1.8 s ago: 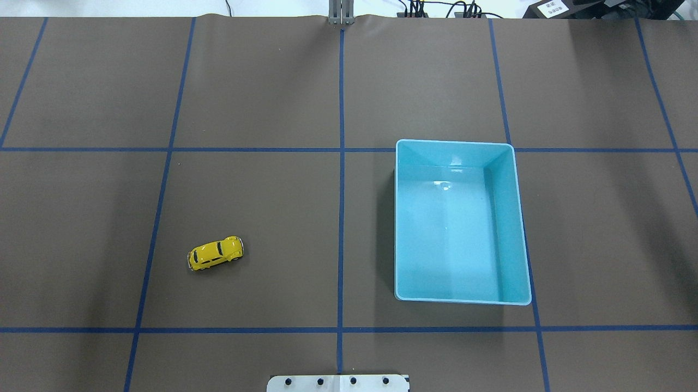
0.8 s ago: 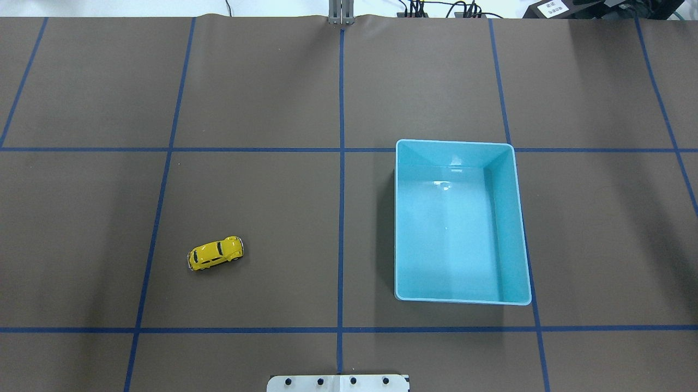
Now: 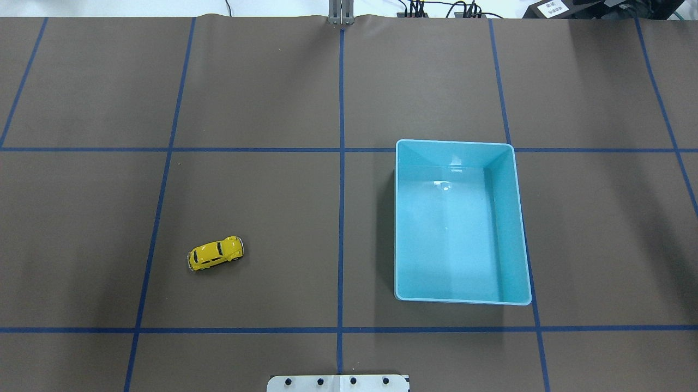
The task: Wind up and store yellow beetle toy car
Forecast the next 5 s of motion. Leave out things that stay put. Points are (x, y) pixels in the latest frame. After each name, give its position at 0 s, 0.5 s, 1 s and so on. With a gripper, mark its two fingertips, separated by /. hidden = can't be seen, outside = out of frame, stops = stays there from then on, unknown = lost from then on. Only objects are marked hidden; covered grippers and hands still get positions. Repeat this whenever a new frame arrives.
robot's left gripper: outside outside outside/(18, 139) (53, 133)/(83, 154) (127, 159)/(153, 187) (187, 189)/(209, 224) (215, 215)/(225, 258) (229, 219)/(229, 262) (226, 220)/(229, 262) (228, 223)/(233, 263) (231, 222)/(236, 262)

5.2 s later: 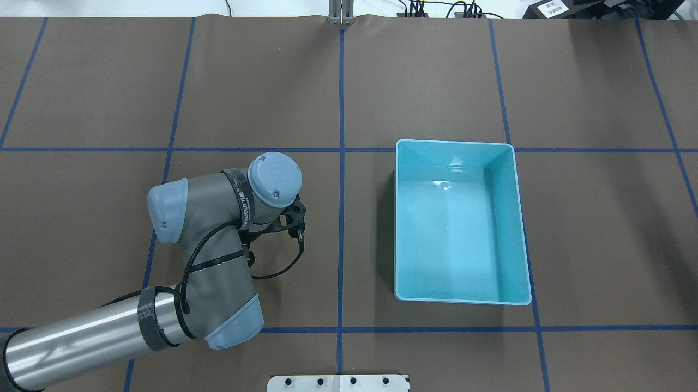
yellow beetle toy car: hidden hidden hidden hidden hidden (196, 192) (196, 190) (194, 198) (190, 200) (185, 201) (180, 202)
robot's left gripper: (230, 223)/(234, 261) (226, 225)/(231, 261) (229, 231)/(234, 265) (230, 242)/(233, 263) (229, 226)/(233, 247) (214, 189)/(213, 210) (213, 182)/(211, 202) (213, 190)/(209, 209) (208, 190)/(204, 210) (201, 191)/(197, 211) (198, 193)/(194, 212)

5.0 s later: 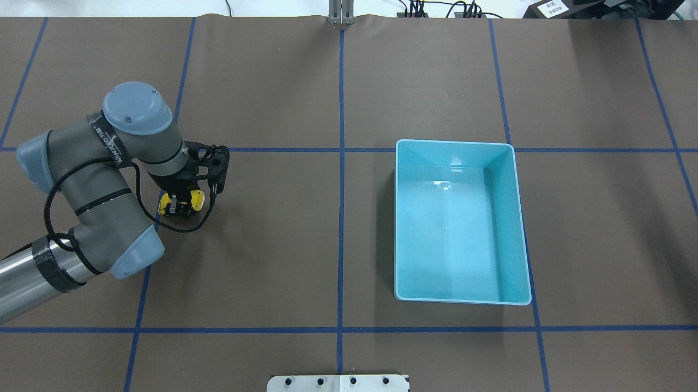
yellow beetle toy car: (180, 203) (177, 204) (170, 206) (162, 206) (154, 206) (144, 206) (141, 206) (132, 207) (124, 208) (115, 208) (105, 210)
robot's left gripper: (198, 193)/(193, 213) (194, 195)/(189, 215) (188, 196)/(183, 216) (181, 195)/(177, 215) (173, 197)/(168, 217) (164, 197)/(159, 217) (157, 197)/(153, 217) (152, 197)/(147, 217) (142, 197)/(136, 217) (133, 198)/(127, 218) (126, 200)/(120, 220)

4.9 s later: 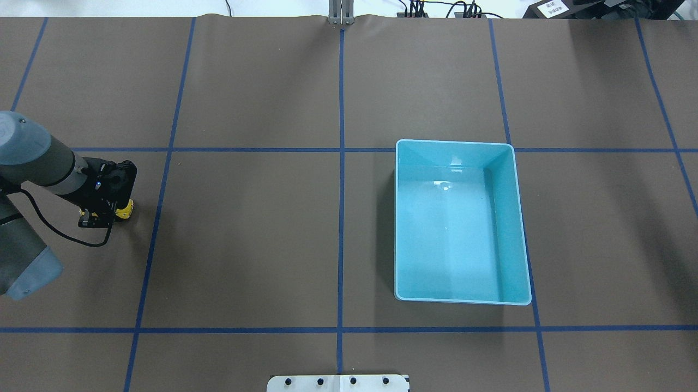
yellow beetle toy car: (106, 210) (100, 212) (95, 213) (93, 213) (153, 217) (275, 225) (361, 235) (354, 238) stops
robot's left gripper: (127, 200)/(122, 220) (122, 201)/(116, 221) (116, 204)/(109, 224) (114, 204)/(107, 224) (113, 195)/(101, 231) (113, 194)/(101, 231) (112, 193)/(100, 230) (93, 177)/(88, 213) (56, 144)/(77, 173) outside/(22, 149) outside
robot's right gripper: outside outside outside outside outside outside outside outside (677, 95)/outside (601, 93)/(650, 79) (504, 148)/(540, 114)

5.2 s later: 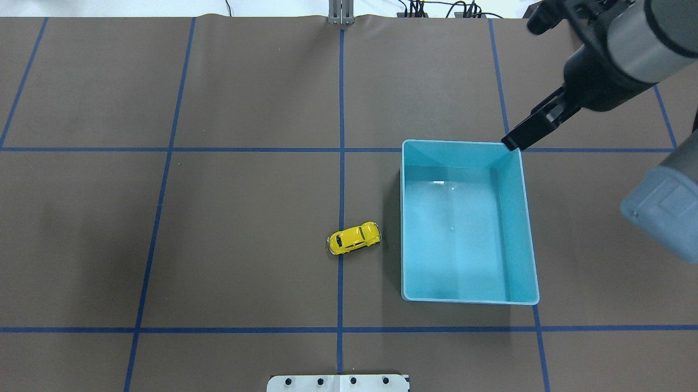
yellow beetle toy car: (354, 238) (354, 238) (354, 238) (354, 238) (354, 238) (354, 238) (354, 238) (354, 238) (354, 238) hidden (369, 204)
robot's right gripper: (481, 175)/(509, 133) (444, 225)/(451, 171) (392, 244)/(390, 193) (377, 255)/(369, 208) (373, 251)/(365, 208) (374, 250)/(366, 209) (368, 250)/(361, 210) (357, 252)/(350, 212) (355, 250)/(350, 221) (336, 245)/(335, 224) (324, 203)/(324, 178)

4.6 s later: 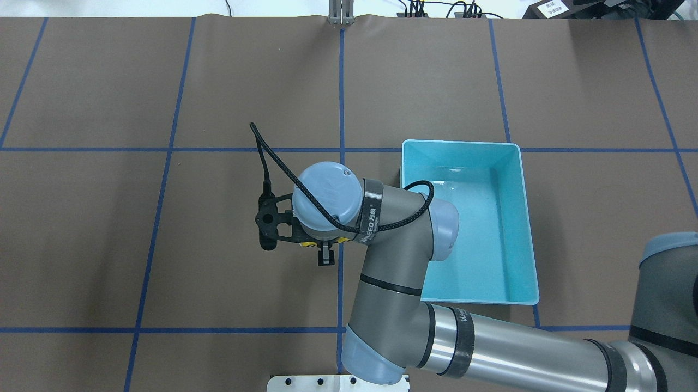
yellow beetle toy car: (325, 233) (383, 196) (439, 161) (458, 190) (456, 204) (452, 215) (449, 223) stops
robot's right gripper: (326, 241)/(324, 219) (341, 185)/(342, 159) (440, 174)/(439, 148) (459, 202)/(457, 179) (456, 221)/(453, 201) (451, 232)/(448, 212) (450, 239)/(445, 204) (461, 210)/(462, 166) (535, 121)/(567, 88) (671, 103)/outside outside

